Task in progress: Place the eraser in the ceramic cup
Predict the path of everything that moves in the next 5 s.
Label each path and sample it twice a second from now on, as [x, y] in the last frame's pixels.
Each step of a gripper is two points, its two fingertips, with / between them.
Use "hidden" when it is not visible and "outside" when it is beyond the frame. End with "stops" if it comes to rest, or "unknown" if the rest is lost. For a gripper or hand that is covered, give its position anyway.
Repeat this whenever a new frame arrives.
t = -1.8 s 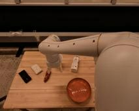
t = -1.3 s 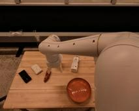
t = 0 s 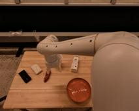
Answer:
black eraser: [25, 76] [25, 76] [25, 76] [25, 76] [25, 76] [25, 76] [25, 76] [25, 76] hidden [25, 73] [26, 71]
robot's right gripper: [48, 73]/[62, 71] [37, 77]/[49, 71] [28, 81]/[39, 72] [22, 81]/[33, 72] [18, 82]/[28, 73] [18, 80]/[28, 72] [18, 79]/[28, 71] [19, 79]/[29, 71] [21, 79]/[27, 74] [24, 75]/[25, 75] [24, 71]/[25, 71]

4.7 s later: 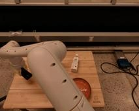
black eraser: [25, 73] [27, 69] [29, 66] [31, 62] [32, 62] [33, 62] [42, 57] [45, 53] [46, 51] [49, 51] [52, 53]
robot's right gripper: [23, 73]/[24, 73] [25, 70]/[26, 69] [28, 66]/[28, 65] [29, 62]/[30, 62] [29, 62]/[30, 62] [32, 61]/[32, 61] [41, 56]/[42, 56] [44, 53]/[44, 53] [44, 51]/[44, 50] [48, 51]/[48, 50] [49, 53]/[51, 50]

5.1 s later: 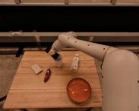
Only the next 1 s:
black eraser: [52, 53] [54, 54] [57, 59]
robot's right gripper: [49, 54]/[52, 50] [49, 59]/[55, 49] [49, 59]/[56, 49]

